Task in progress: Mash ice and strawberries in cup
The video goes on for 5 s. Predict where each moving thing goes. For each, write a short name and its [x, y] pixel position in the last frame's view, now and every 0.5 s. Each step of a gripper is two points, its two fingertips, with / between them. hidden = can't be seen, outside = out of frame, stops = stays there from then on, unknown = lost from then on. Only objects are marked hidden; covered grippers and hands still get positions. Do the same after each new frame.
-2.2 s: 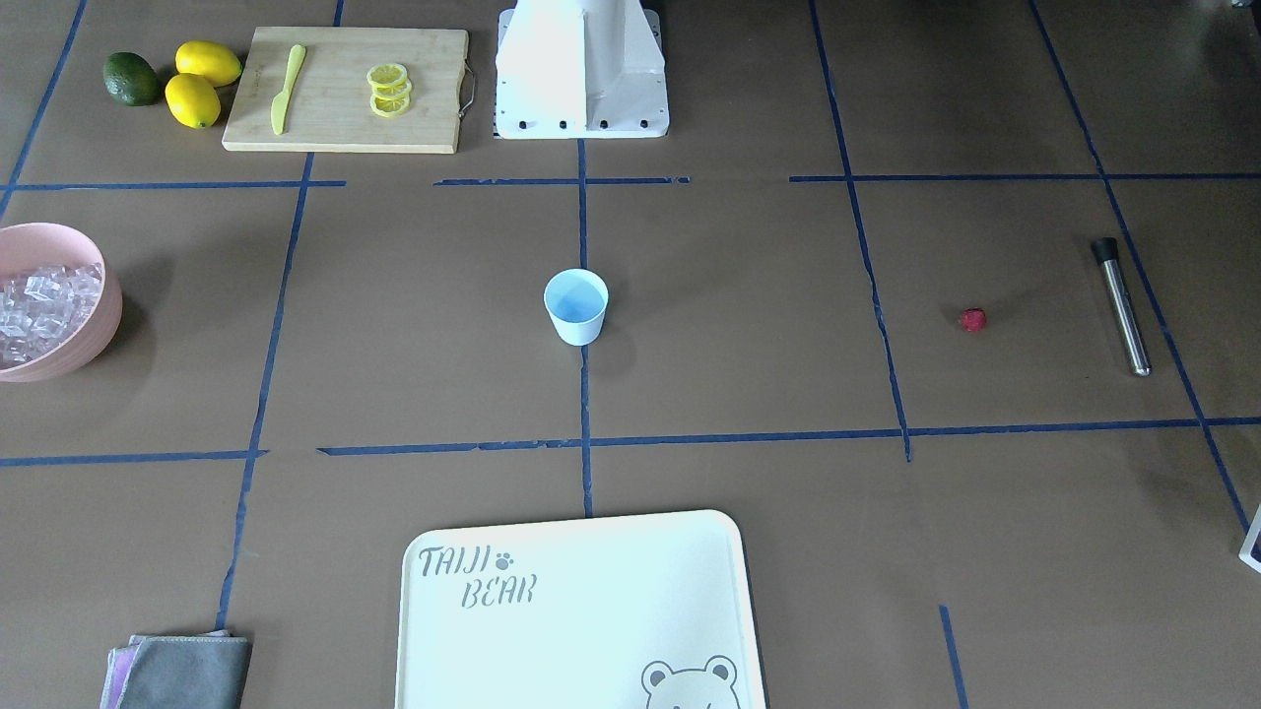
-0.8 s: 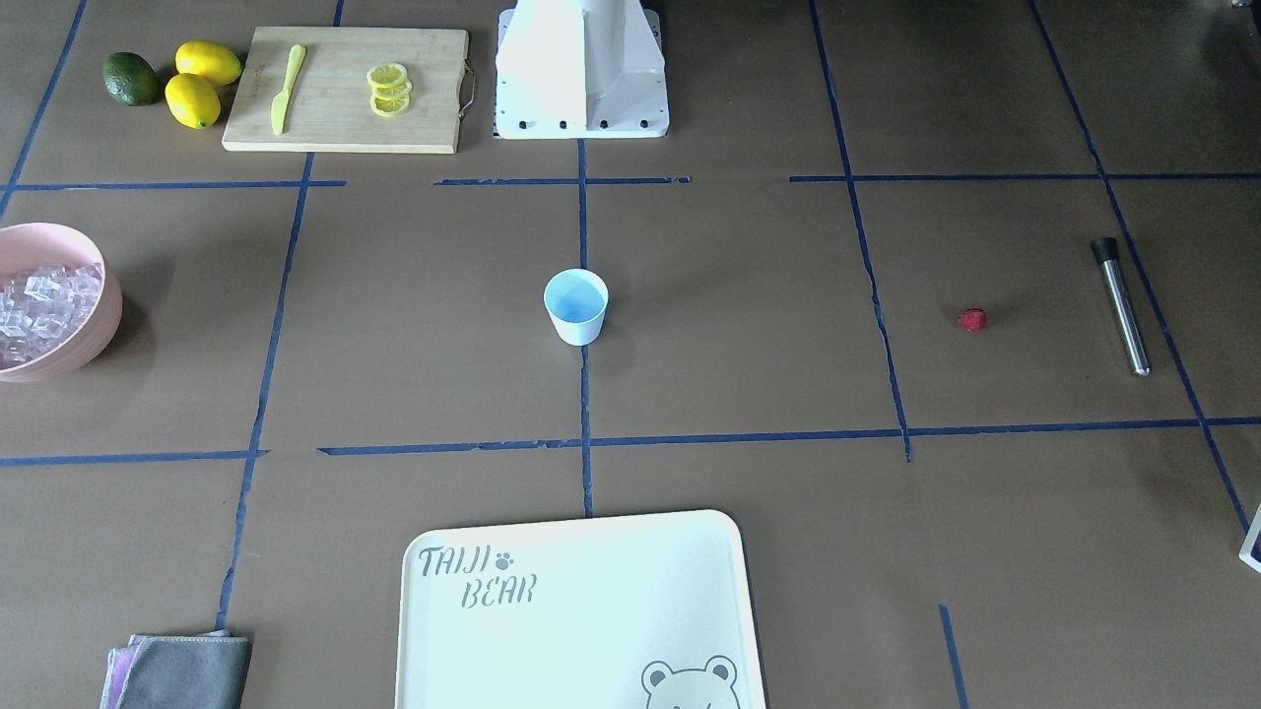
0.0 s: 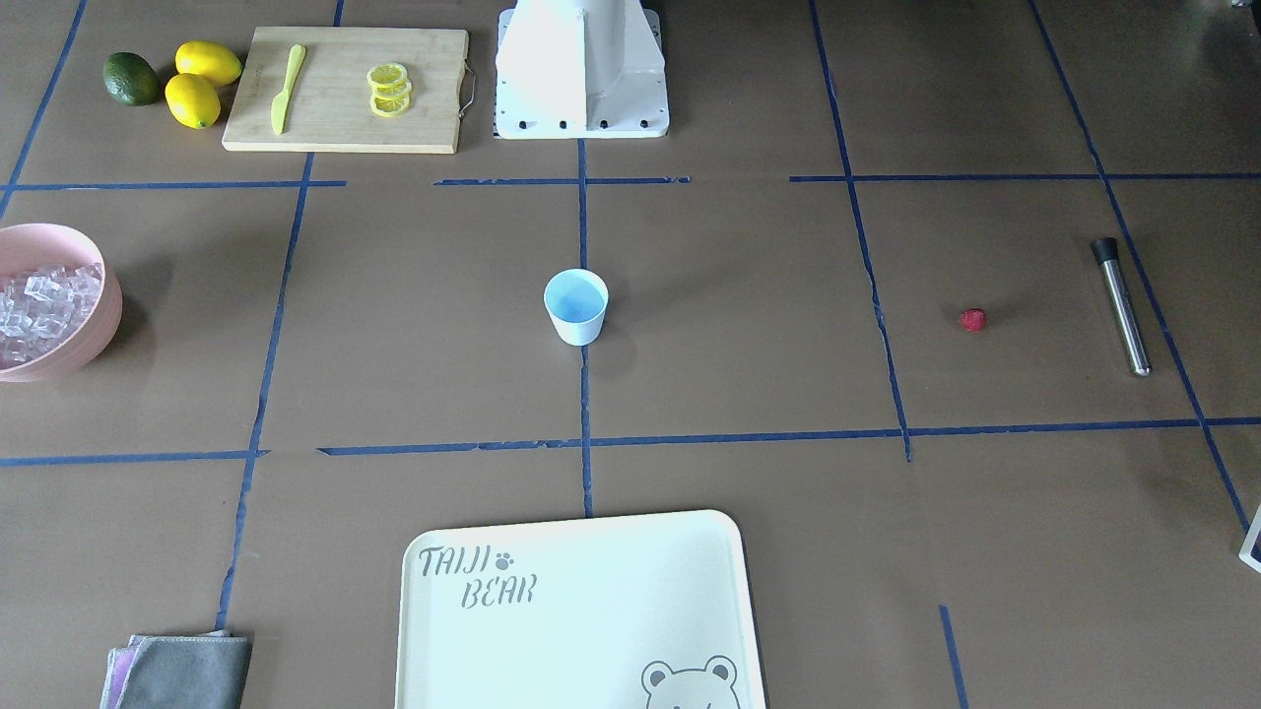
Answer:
clear ice cube: [47, 297] [47, 297] [47, 297] [47, 297] [47, 297] [47, 297] [47, 297] [48, 296] [51, 290] [73, 285] [320, 283]
robot's right gripper: outside outside [30, 277]/outside [47, 282]/outside [70, 288]/[1, 277] [72, 291]/[8, 281] [74, 293]/[20, 284] [68, 298]/[38, 294] [36, 284]/[19, 281] [85, 289]/[66, 287] [331, 291]/[311, 289]

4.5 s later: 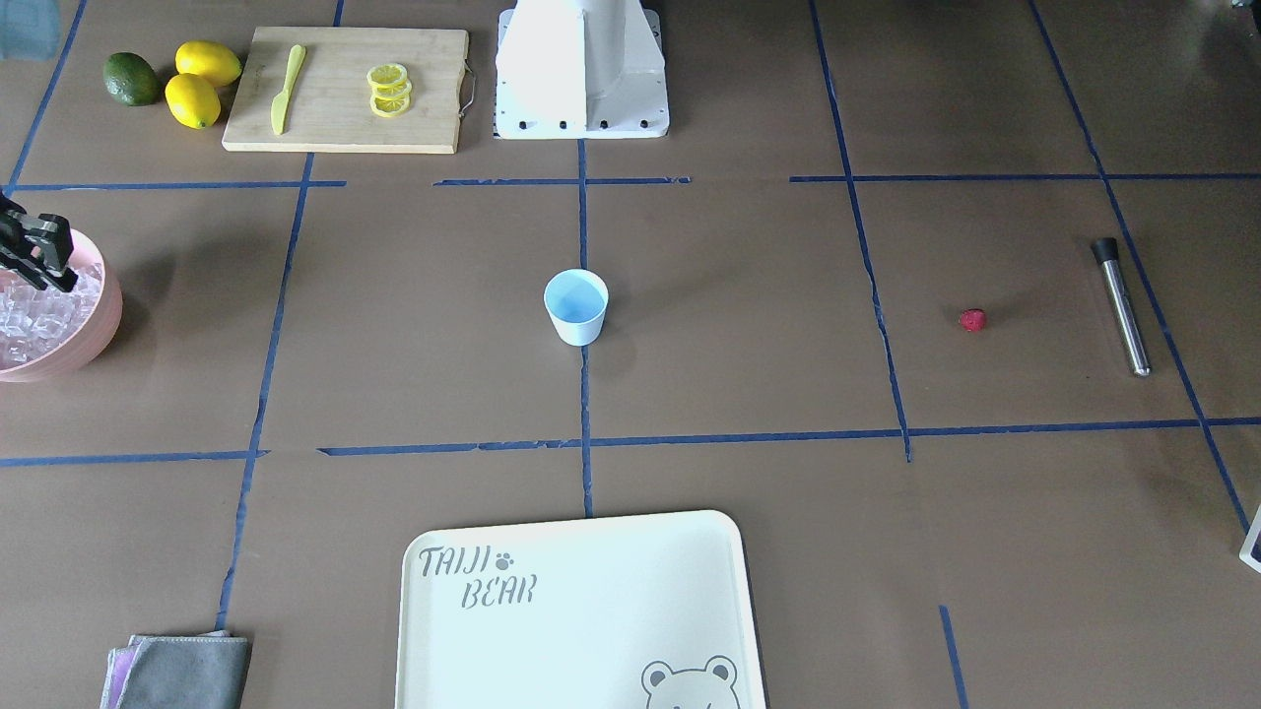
clear ice cube: [53, 286] [301, 283] hidden hidden hidden hidden hidden hidden hidden hidden hidden
robot's right gripper: [73, 285]/[54, 283] [311, 293]/[290, 290] [509, 299]/[490, 297] [584, 296]/[567, 294] [588, 298]/[570, 296] [586, 302]/[569, 299] [587, 302]/[565, 299] [598, 303]/[551, 296] [612, 301]/[538, 290] [537, 290]/[458, 280] [308, 260]/[220, 258]

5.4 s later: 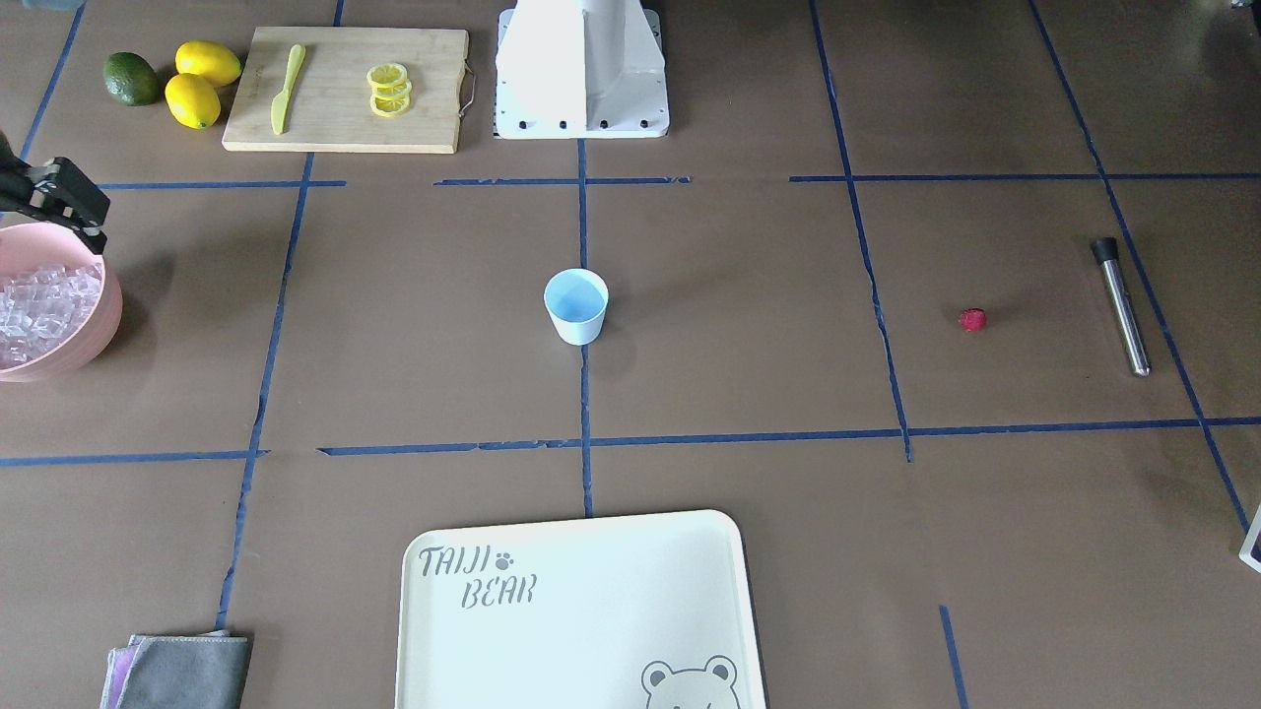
robot's right gripper: [101, 249]/[4, 249] [39, 248]/outside [26, 283]/outside [32, 293]/outside [41, 294]/outside [40, 297]/outside [33, 299]/outside [30, 301]/outside [11, 296]/outside outside [98, 277]/[76, 278]

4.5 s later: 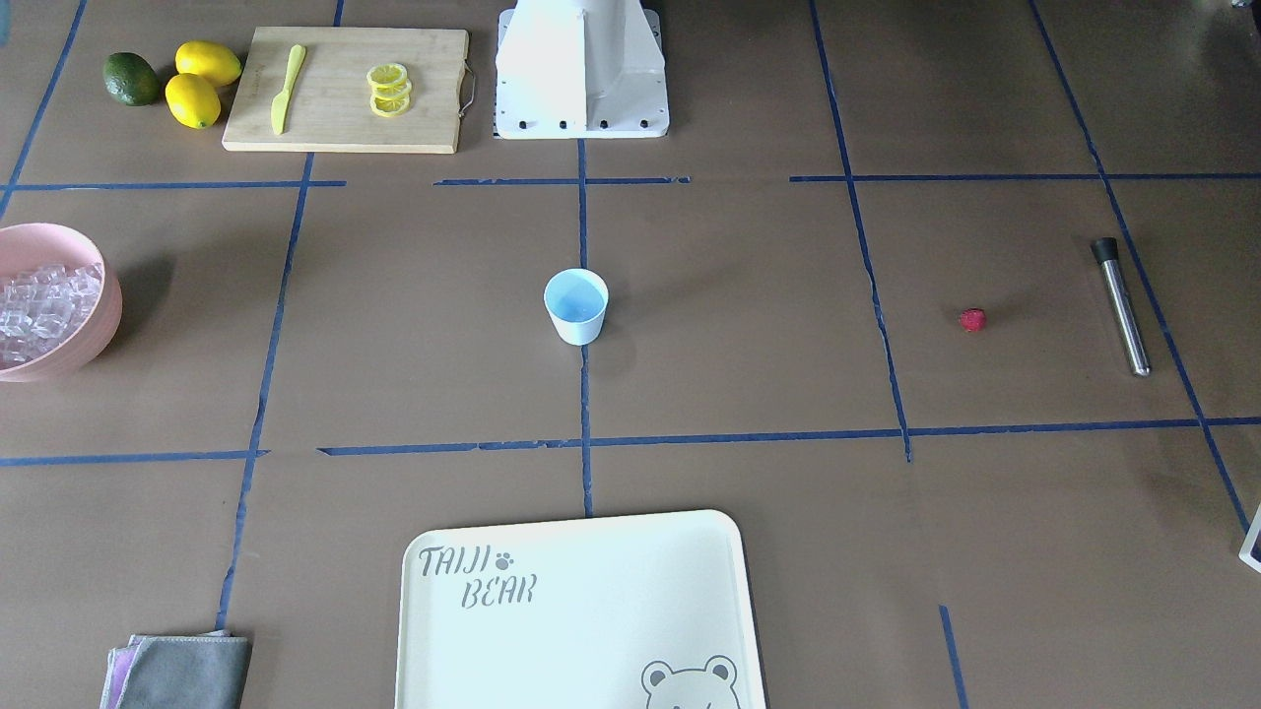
clear ice cube: hidden hidden [327, 272] hidden hidden hidden hidden [575, 315] stops
robot's right gripper: outside [84, 274]/[62, 275] [345, 273]/[324, 273] [558, 272]/[539, 270] [597, 287]/[579, 284] [590, 292]/[573, 289] [587, 294]/[565, 290] [605, 292]/[553, 284] [615, 290]/[541, 279] [517, 276]/[436, 269] [278, 243]/[187, 241]

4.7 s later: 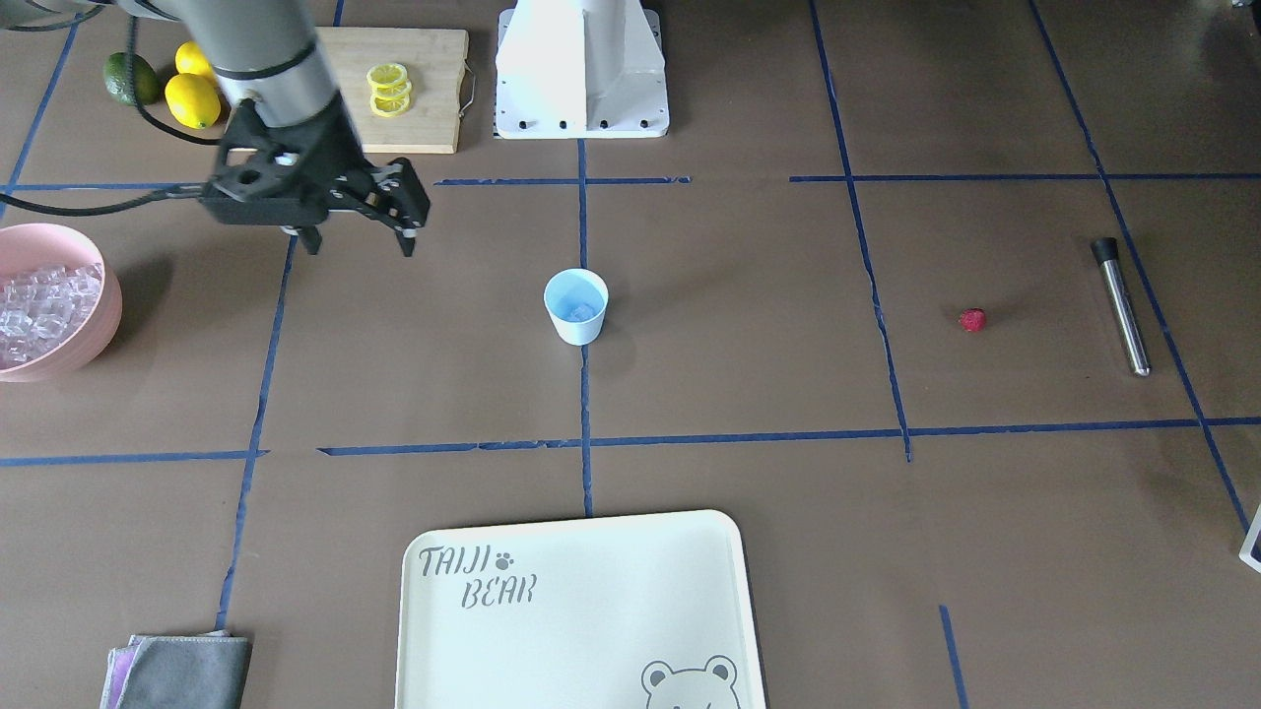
clear ice cube: [14, 325] [14, 325] [14, 325] [14, 325] [14, 325] [14, 325] [14, 325] [14, 325] [95, 308] [203, 284] [311, 261]
robot's right gripper: [410, 257]/[324, 254] [159, 243]/[65, 243] [30, 257]/outside [18, 310]/outside [51, 313]/outside [55, 316]/outside [57, 329]/outside [47, 326]/outside [14, 317]/outside [55, 287]/[33, 286] [290, 271]/[268, 271]

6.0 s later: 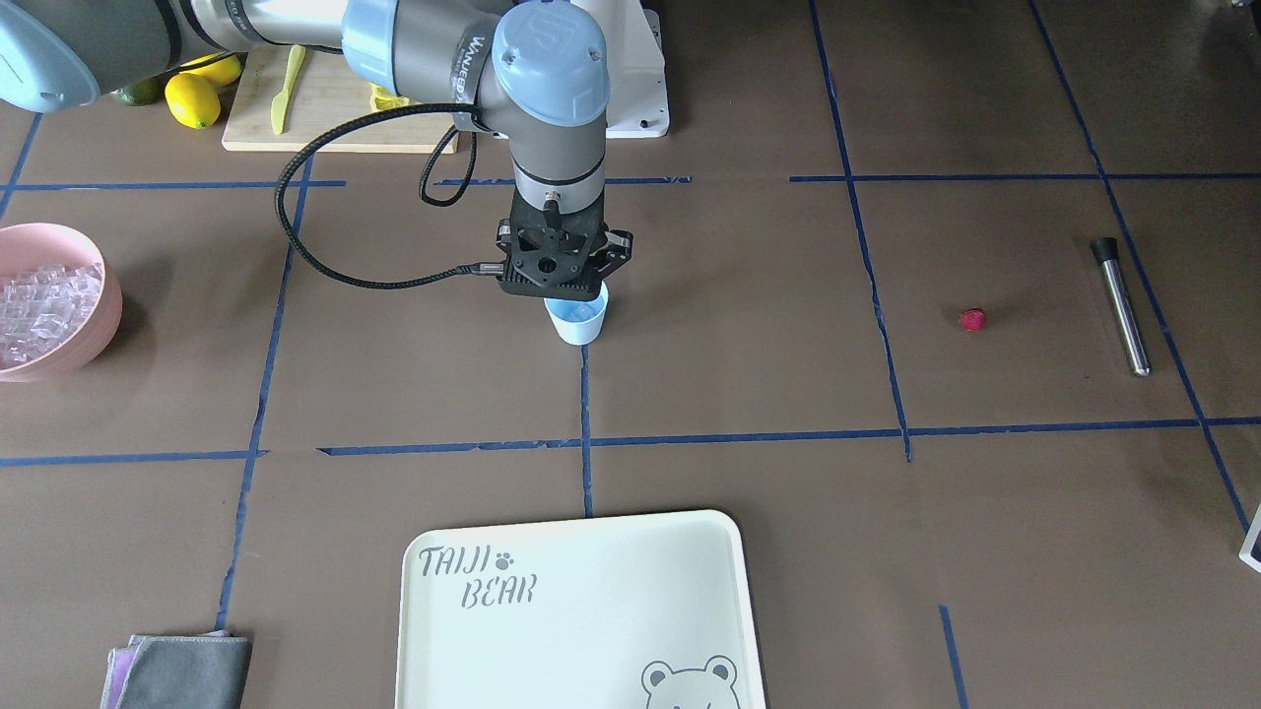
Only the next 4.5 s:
robot's left gripper: outside outside outside outside outside outside/[1240, 208] [1131, 244]/[1058, 243] [1037, 303]/[973, 303] [1008, 322]/[947, 323] [999, 322]/[944, 323]
robot's right gripper: [579, 294]/[560, 292] [587, 291]/[569, 289] [589, 290]/[570, 288] [601, 291]/[563, 287] [622, 286]/[545, 279] [542, 301]/[456, 295] [237, 340]/[136, 348] outside outside outside

